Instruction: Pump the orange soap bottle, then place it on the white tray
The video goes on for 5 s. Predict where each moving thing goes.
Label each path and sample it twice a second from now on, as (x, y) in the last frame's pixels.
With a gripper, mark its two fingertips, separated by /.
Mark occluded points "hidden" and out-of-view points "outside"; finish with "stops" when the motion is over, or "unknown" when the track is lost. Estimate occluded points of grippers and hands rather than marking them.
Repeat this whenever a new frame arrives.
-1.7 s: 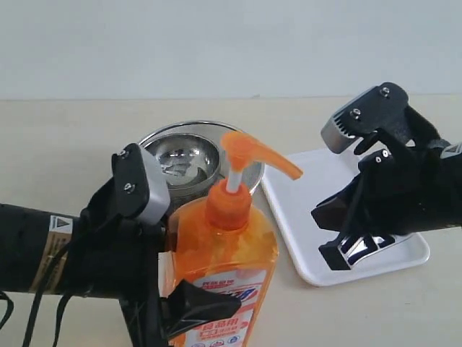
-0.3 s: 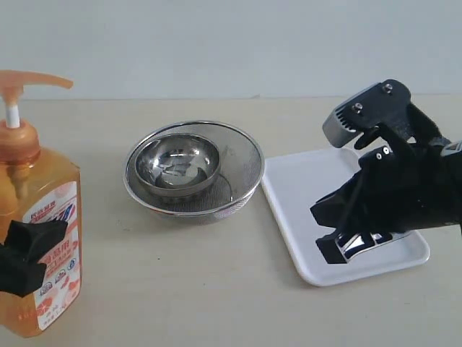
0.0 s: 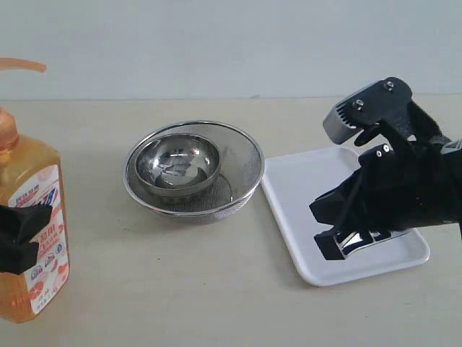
orange soap pump bottle: (17, 208) (27, 187) (43, 168) (66, 149) (74, 144) (74, 143) (77, 144) (79, 144) (82, 144) stops
robot's left gripper: outside/(49, 212) outside/(53, 187) (21, 156)/(74, 162) (45, 139)/(93, 144) (57, 133)/(102, 142) (58, 131)/(101, 144) (62, 132)/(105, 145) (62, 132)/(105, 145) (68, 133)/(110, 146) stops
robot's right gripper: (314, 211)/(314, 211) (313, 204)/(313, 204) (308, 177)/(308, 177) (302, 149)/(302, 149) (299, 125)/(299, 125) (263, 104)/(263, 104) (213, 37)/(213, 37) (177, 25)/(177, 25) (145, 23)/(145, 23) (125, 9)/(125, 9) (112, 15)/(112, 15)

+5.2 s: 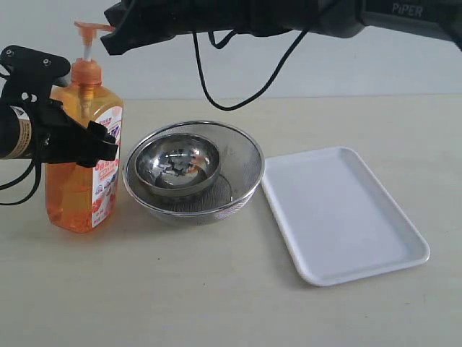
orange soap pump bottle: (84, 145) (84, 145) (78, 143) (73, 135) (77, 131) (83, 133) (89, 136) (90, 136) (91, 136) stops
robot's left gripper: (69, 134)/(111, 146) (69, 134)/(111, 146) (67, 131)/(108, 147) (56, 121)/(97, 139) (60, 116)/(97, 140) (68, 115)/(104, 142) (76, 115)/(112, 141) (77, 115)/(113, 142) (79, 116)/(114, 142) stops
robot's right gripper: (108, 19)/(108, 19) (110, 35)/(110, 35) (131, 30)/(131, 30) (149, 31)/(149, 31) (164, 14)/(164, 14) (172, 22)/(172, 22) (167, 3)/(167, 3) (141, 4)/(141, 4) (123, 19)/(123, 19) (127, 11)/(127, 11) (136, 25)/(136, 25)

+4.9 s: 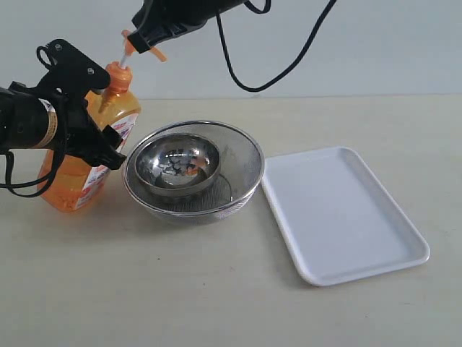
robot's left gripper: (81, 116)/(117, 142) (84, 116)/(119, 142) (84, 116)/(119, 142) (84, 116)/(119, 142) (81, 115)/(116, 141) (82, 116)/(118, 142) (88, 116)/(123, 143) stops
robot's right gripper: (136, 24)/(136, 24) (136, 30)/(136, 30) (131, 31)/(131, 31) (129, 36)/(129, 36) (130, 43)/(130, 43) (132, 56)/(132, 56) (137, 0)/(137, 0) (152, 27)/(152, 27) (153, 43)/(153, 43) (153, 47)/(153, 47) (163, 22)/(163, 22)

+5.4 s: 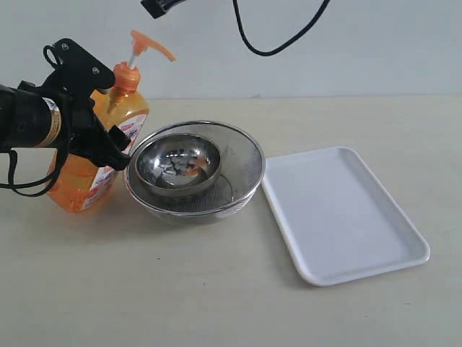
robot's right gripper: outside (140, 9)/(140, 9) (133, 24)/(133, 24) (137, 20)/(137, 20) (136, 37)/(136, 37) (129, 37)/(129, 37) (127, 40)/(127, 40) (127, 42)/(127, 42) (127, 43)/(127, 43) (127, 43)/(127, 43) (121, 48)/(121, 48)

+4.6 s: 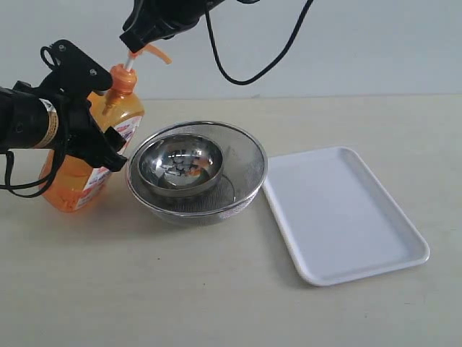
robot's right gripper: (125, 45)/(125, 45) (121, 47)/(121, 47) (125, 29)/(125, 29) (147, 8)/(147, 8) (148, 29)/(148, 29) (145, 40)/(145, 40) (144, 17)/(144, 17) (141, 33)/(141, 33) (134, 38)/(134, 38) (129, 42)/(129, 42) (129, 42)/(129, 42)

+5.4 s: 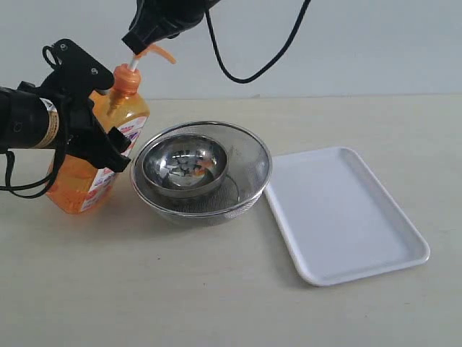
orange soap pump bottle: (100, 138) (105, 138) (103, 134) (95, 132) (86, 130) (81, 129) (77, 129) (66, 88) (68, 63) (105, 48) (134, 45)
robot's left gripper: (94, 117)/(127, 144) (97, 119)/(131, 145) (95, 113)/(129, 139) (85, 108)/(121, 135) (71, 110)/(110, 131) (61, 112)/(103, 126) (61, 116)/(103, 126) (51, 76)/(96, 86) (46, 38)/(94, 48) (88, 20)/(133, 33) (125, 15)/(170, 32)
robot's right gripper: (133, 37)/(133, 37) outside outside outside (444, 33)/(444, 33) (457, 136)/(457, 136) outside outside stops

